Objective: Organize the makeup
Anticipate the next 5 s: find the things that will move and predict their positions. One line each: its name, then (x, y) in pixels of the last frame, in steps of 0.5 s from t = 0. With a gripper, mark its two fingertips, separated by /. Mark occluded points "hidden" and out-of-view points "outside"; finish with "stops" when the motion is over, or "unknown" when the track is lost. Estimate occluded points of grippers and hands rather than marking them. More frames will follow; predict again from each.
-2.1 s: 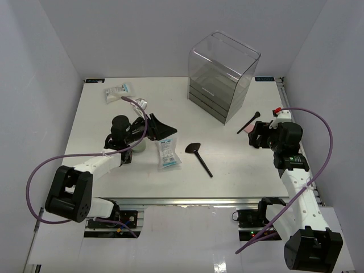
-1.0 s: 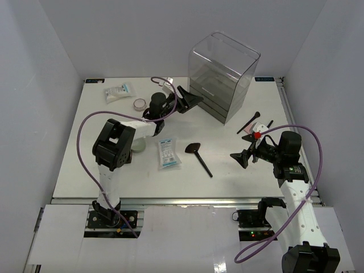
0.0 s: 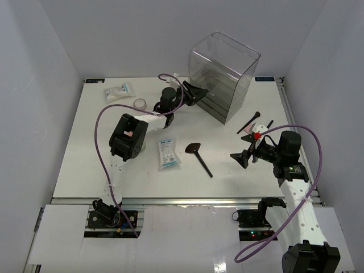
clear makeup organizer with hinged lid: (222, 78) (222, 78) (222, 78) (218, 83) stops
robot's left gripper: (205, 94)/(208, 90) (208, 90)/(209, 90) (207, 93)/(207, 92) (200, 95)/(201, 95) (198, 90)/(199, 90) (198, 92)/(198, 91) (196, 92)/(197, 89) (179, 93)/(186, 90) (145, 128)/(162, 125) (128, 139)/(146, 138) (126, 141)/(143, 140)
robot's right gripper: (230, 154)/(241, 138) (230, 154)/(240, 138) (230, 154)/(240, 138) (229, 144)/(239, 131) (228, 113)/(236, 106) (224, 98)/(230, 96) (222, 95)/(223, 95) (222, 94)/(222, 94) (222, 91)/(222, 91) stops

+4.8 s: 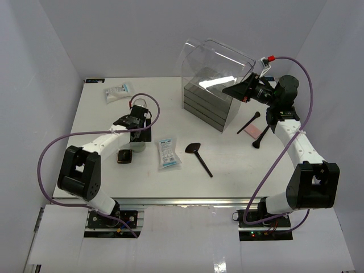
pale green round puff: (138, 144) (139, 145) (140, 145) (141, 145) (142, 144) (146, 138) (170, 120) (196, 103) (203, 94) (204, 91) (208, 85)
robot's left gripper: (126, 139)/(144, 139) (128, 141)/(145, 141) (133, 143)/(150, 142) (133, 144)/(149, 144) (133, 145)/(148, 144) (138, 139)/(153, 138) (159, 124)/(172, 122) (190, 110)/(201, 108) (201, 95)/(211, 93) (202, 92)/(213, 89) (203, 92)/(213, 91)

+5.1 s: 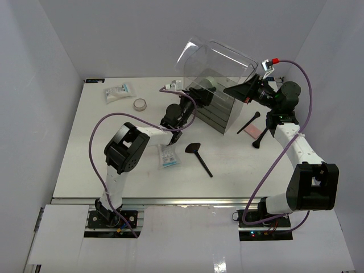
pale green round puff: (208, 85) (211, 88) (213, 92) (213, 98) (212, 100) stops
black square compact: hidden hidden hidden hidden hidden (125, 156) (125, 156) (125, 156) (127, 153) (127, 154) (131, 151)
robot's left gripper: (206, 89)/(215, 88) (208, 91)/(220, 91) (207, 91)/(221, 91) (203, 97)/(218, 97) (190, 103)/(205, 104) (125, 138)/(138, 126) (118, 162)/(127, 147) (121, 162)/(130, 147) (121, 160)/(130, 146) (120, 161)/(129, 147) (124, 158)/(132, 145)
robot's right gripper: (224, 89)/(224, 89) (224, 89)/(224, 89) (224, 89)/(224, 89) (224, 89)/(224, 89) (224, 90)/(224, 90) (223, 95)/(223, 95) stops

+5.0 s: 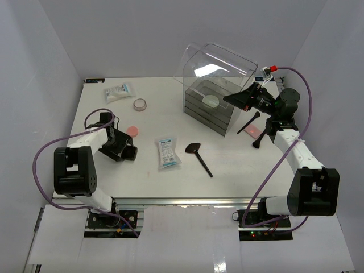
black square compact: (129, 152) (154, 135) (190, 121) (201, 107) (203, 94) (205, 89) stops
robot's left gripper: (123, 159)/(132, 146) (149, 136)/(158, 128) (187, 115)/(197, 118) (197, 101)/(208, 107) (200, 87)/(212, 93) (197, 86)/(212, 92) (192, 92)/(208, 97) (173, 102)/(190, 106) (125, 116)/(141, 111) (124, 125)/(140, 121) (123, 130)/(138, 127)

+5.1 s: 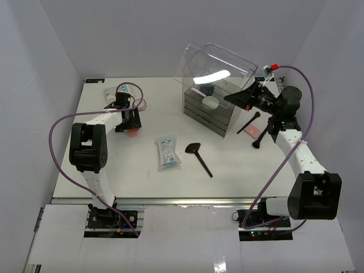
pink round sponge: (132, 131) (132, 131) (147, 123) (195, 120) (215, 108) (217, 102) (217, 102) (228, 106) stops
robot's left gripper: (123, 131)/(138, 128) (126, 132)/(136, 130) (147, 120)/(156, 117) (196, 117)/(202, 119) (214, 105)/(223, 110) (214, 98)/(223, 102) (212, 95)/(226, 101) (206, 104)/(220, 110) (180, 102)/(197, 104) (132, 110)/(148, 107) (132, 109)/(147, 105)

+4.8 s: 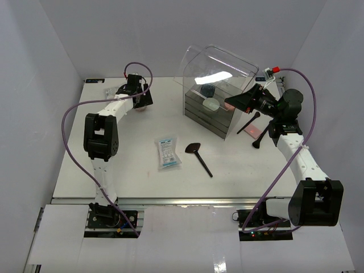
small round clear powder jar: (140, 105) (140, 105) (140, 105) (143, 112) (173, 117) (201, 109) (215, 103) (220, 109) (225, 116) stops
robot's left gripper: (132, 107)/(147, 103) (132, 110)/(147, 106) (133, 109)/(145, 105) (136, 115)/(147, 112) (165, 114)/(175, 112) (202, 111)/(211, 114) (210, 98)/(220, 102) (209, 93)/(223, 98) (205, 99)/(220, 103) (193, 109)/(208, 113) (186, 113)/(199, 119)

